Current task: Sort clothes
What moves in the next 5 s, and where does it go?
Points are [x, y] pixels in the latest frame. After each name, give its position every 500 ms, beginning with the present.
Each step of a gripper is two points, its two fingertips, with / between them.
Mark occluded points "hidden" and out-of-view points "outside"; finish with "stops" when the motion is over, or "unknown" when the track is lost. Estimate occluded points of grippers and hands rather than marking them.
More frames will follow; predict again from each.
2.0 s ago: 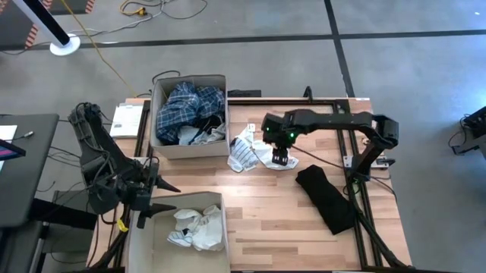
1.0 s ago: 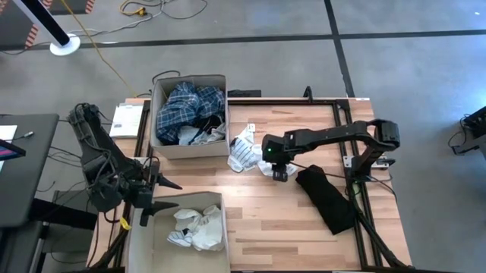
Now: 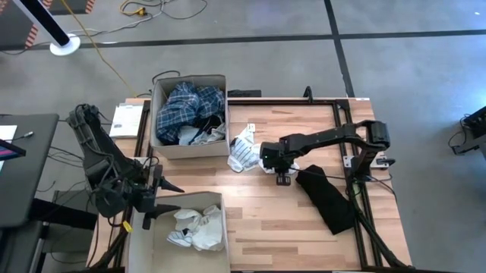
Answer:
white sock: [275, 160] [267, 162] [251, 169] [235, 177] [237, 175] [235, 177] [209, 190] [189, 212] [190, 217] stops
robot's left gripper: [184, 193]/[181, 207] [190, 184]/[188, 199] [203, 172]/[201, 188] [226, 162]/[224, 178] [232, 164]/[231, 175] [228, 174]/[228, 174] [198, 182]/[198, 182] [173, 209]/[173, 209] [185, 209]/[185, 210] [190, 206]/[189, 209] [194, 203]/[189, 215]
robot's right gripper: [277, 171]/[277, 171] [266, 167]/[266, 167] [247, 162]/[247, 162] [235, 165]/[235, 165] [235, 167]/[235, 167] [237, 169]/[236, 167] [246, 166]/[243, 152] [256, 154]/[256, 142] [252, 157]/[252, 145] [252, 157]/[253, 147] [251, 162]/[252, 153]

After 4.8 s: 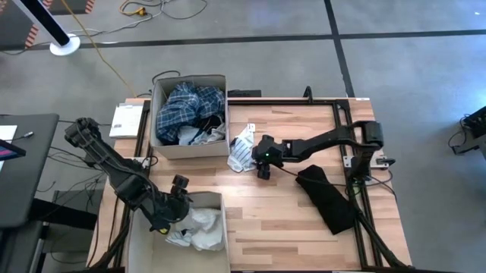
striped white sock: [244, 154] [242, 153] [246, 156] [248, 156] [250, 154] [248, 152] [248, 152] [247, 153] [243, 158] [236, 152] [209, 118]
striped white sock: [178, 238] [171, 253] stops
robot's left gripper: [192, 202]/[188, 213] [193, 201]/[187, 214] [192, 198]/[187, 211] [195, 192]/[191, 205] [209, 176]/[208, 190] [224, 159]/[224, 173] [237, 150]/[239, 164] [245, 149]/[247, 163] [245, 150]/[246, 156] [236, 146]/[236, 146] [206, 111]/[206, 111]
robot's right gripper: [252, 163]/[254, 153] [250, 160]/[251, 156] [251, 160]/[251, 159] [254, 155]/[254, 155] [253, 153]/[253, 152] [250, 152]/[251, 151] [250, 151]/[250, 150] [249, 153]/[249, 152] [246, 158]/[246, 157] [248, 162]/[248, 157] [251, 170]/[251, 154]

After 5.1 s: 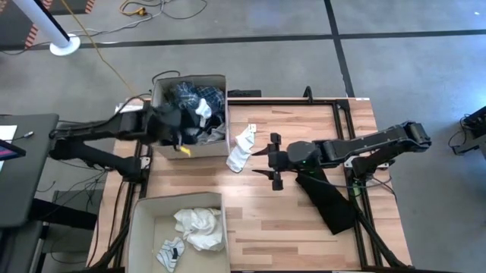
striped white sock: [203, 111] [194, 114] [188, 118] [187, 120] [178, 133] [165, 168] [175, 201] [180, 224] [178, 236] stops
robot's left gripper: [201, 108]/[201, 108] [189, 107]/[189, 107] [185, 119]/[185, 119] [183, 120]/[184, 123] [180, 123]/[180, 123] [165, 166]/[165, 166] [176, 199]/[176, 199] [183, 217]/[182, 219] [189, 209]/[181, 223] stops
robot's right gripper: [252, 170]/[252, 155] [254, 171]/[254, 156] [254, 171]/[254, 156] [252, 174]/[252, 160] [250, 171]/[251, 158] [250, 158]/[251, 146] [249, 155]/[251, 144] [247, 147]/[250, 136] [244, 146]/[246, 135] [242, 151]/[245, 141] [246, 146]/[247, 146]

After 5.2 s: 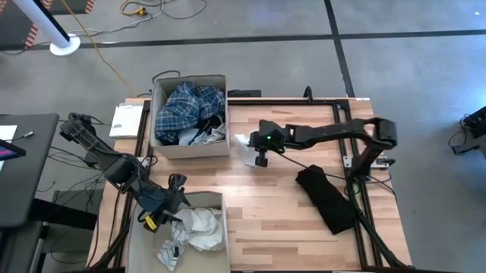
white sock: [247, 149] [249, 152] [247, 166] [242, 182] [242, 183] [243, 182] [237, 187] [221, 196] [200, 208] [188, 216] [188, 219]
robot's left gripper: [190, 206]/[182, 220] [192, 202]/[185, 217] [199, 191]/[195, 205] [216, 164]/[216, 181] [236, 171]/[232, 189] [241, 172]/[239, 184] [236, 182]/[236, 183] [203, 205]/[203, 205] [183, 219]/[182, 219] [185, 215]/[185, 215] [186, 212]/[185, 214]
robot's right gripper: [248, 146]/[248, 145] [253, 150]/[253, 149] [254, 164]/[254, 163] [251, 178]/[251, 178] [251, 182]/[251, 182] [251, 180]/[251, 179] [252, 181]/[251, 177] [259, 185]/[255, 169] [283, 177]/[284, 161] [310, 176]/[317, 163] [319, 193]/[327, 181]

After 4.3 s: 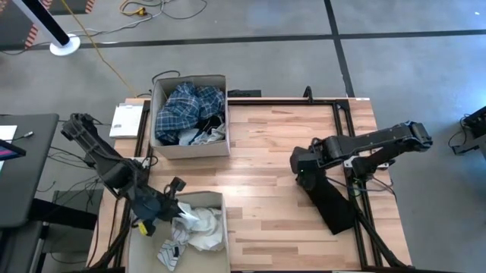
white sock: [195, 220] [198, 219] [201, 219] [202, 218] [202, 217] [201, 216] [198, 205] [198, 197] [204, 198] [209, 205] [211, 209]
striped white sock: [179, 232] [180, 232] [181, 233] [181, 232] [180, 231] [179, 230] [174, 222] [174, 218] [180, 222] [187, 228] [191, 232]
white sock: [188, 215] [188, 218] [188, 221] [187, 221] [185, 220] [183, 218] [180, 211] [181, 206] [189, 211] [196, 222] [200, 228]
folded black garment: [327, 199] [327, 199] [327, 199] [325, 198] [320, 198] [316, 197] [310, 194] [305, 191] [302, 190] [299, 190] [290, 185]
beige fabric bin: [178, 237] [179, 237] [180, 236] [181, 236] [180, 236] [180, 236] [181, 230] [185, 223] [191, 219] [194, 217] [198, 214]
striped white sock: [171, 253] [172, 252] [172, 251] [172, 250] [172, 249] [171, 248] [169, 238] [171, 231] [178, 232] [182, 234] [184, 236]
crumpled white garment: [204, 228] [205, 228] [207, 228] [207, 227] [206, 226] [206, 225] [204, 214] [205, 205] [212, 206] [218, 213] [222, 217]
robot's left gripper: [184, 216]/[184, 216] [185, 211]/[184, 211] [189, 215]/[186, 220] [193, 215]/[185, 229] [192, 216]/[184, 229] [189, 216]/[180, 230] [187, 220]/[176, 234] [189, 206]/[179, 221] [196, 199]/[188, 213] [205, 185]/[199, 200] [208, 187]/[202, 200]
robot's right gripper: [300, 173]/[306, 159] [315, 187]/[324, 174] [321, 199]/[330, 188] [318, 203]/[328, 193] [316, 198]/[323, 192] [314, 195]/[315, 194] [308, 193]/[309, 191] [301, 190]/[302, 188] [299, 189]/[300, 188] stops

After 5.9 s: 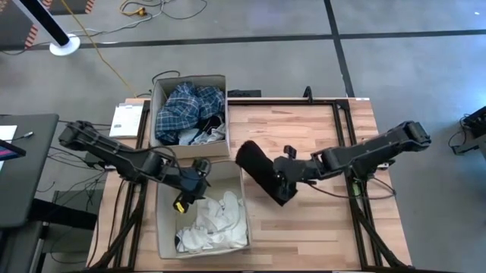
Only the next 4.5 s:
folded black garment: [266, 173] [247, 170] [229, 170] [228, 164] [222, 146] [201, 122] [194, 109] [197, 112] stops
robot's left gripper: [210, 187]/[205, 198] [210, 188]/[205, 198] [212, 185]/[207, 196] [202, 175]/[196, 187] [182, 155]/[180, 168] stops
robot's right gripper: [268, 174]/[268, 172] [253, 165]/[253, 163] [234, 176]/[234, 174] [236, 176]/[236, 175] [234, 150]/[234, 148] [209, 124]/[209, 122] [197, 109]/[197, 107] [206, 121]/[207, 114] [213, 128]/[212, 115] [239, 168]/[236, 153]

